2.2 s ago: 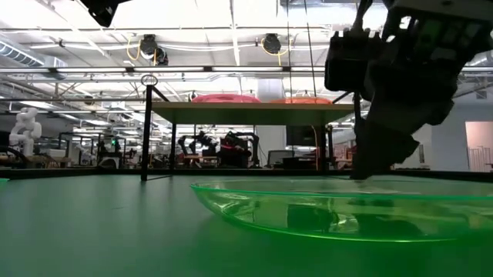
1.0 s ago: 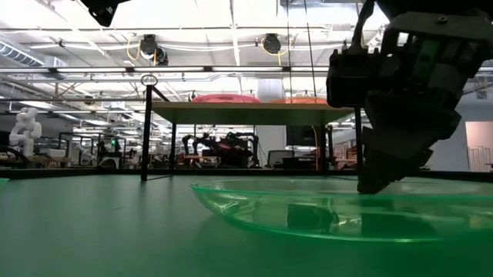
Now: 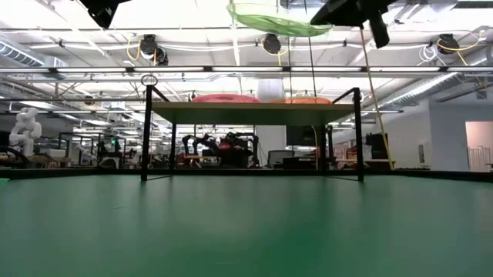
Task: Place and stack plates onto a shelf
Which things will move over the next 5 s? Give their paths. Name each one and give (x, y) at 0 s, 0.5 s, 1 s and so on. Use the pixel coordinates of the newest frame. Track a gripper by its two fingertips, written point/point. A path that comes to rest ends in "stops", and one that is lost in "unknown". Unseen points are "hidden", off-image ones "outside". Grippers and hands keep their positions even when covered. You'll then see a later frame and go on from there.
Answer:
translucent green plate: (279, 20) (287, 66) (295, 86) (300, 99) stops
translucent green plate: (2, 182) (2, 182) (2, 182) (2, 182) (2, 182) (2, 182) (2, 176) (2, 163) (2, 152) hidden hidden
robot's left gripper: outside outside outside outside outside (9, 20)/outside outside outside outside outside outside
robot's right gripper: (312, 23)/(312, 23) (317, 55)/(317, 55) (324, 92)/(324, 92) (305, 72)/(314, 79) outside/(308, 7) outside outside outside outside outside outside

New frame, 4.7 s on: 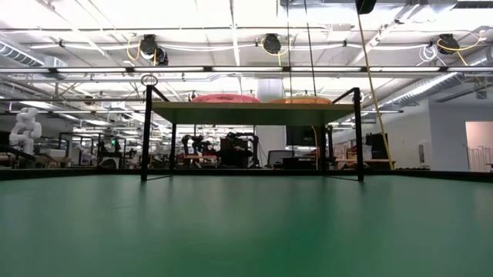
translucent green plate: hidden hidden hidden (50, 143) (128, 42) (183, 65) (212, 65) (230, 61) (228, 85) (225, 93) (223, 97)
robot's left gripper: outside outside outside outside (31, 5)/(31, 5) (145, 68)/(144, 68) (190, 61)/(190, 61) (212, 59)/(212, 59) (216, 89)/(216, 90) (215, 93)/(210, 96) (220, 77)/(217, 81)

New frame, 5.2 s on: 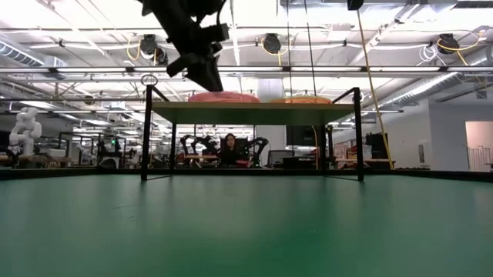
robot's left gripper: (222, 90)/(219, 93) (225, 96)/(220, 99) (225, 70)/(221, 74) (226, 21)/(225, 22) outside outside (116, 9)/outside (118, 33)/(109, 24) stops
robot's right gripper: outside outside outside outside outside outside/(388, 10) (401, 20)/(391, 33) (397, 29)/(389, 41) stops

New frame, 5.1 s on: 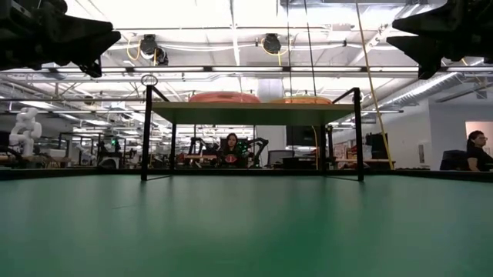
robot's right gripper: (397, 29)/(389, 41) (397, 29)/(389, 41) (390, 37)/(385, 48) (377, 72)/(376, 77) (379, 67)/(380, 72) (374, 72)/(375, 77) stops

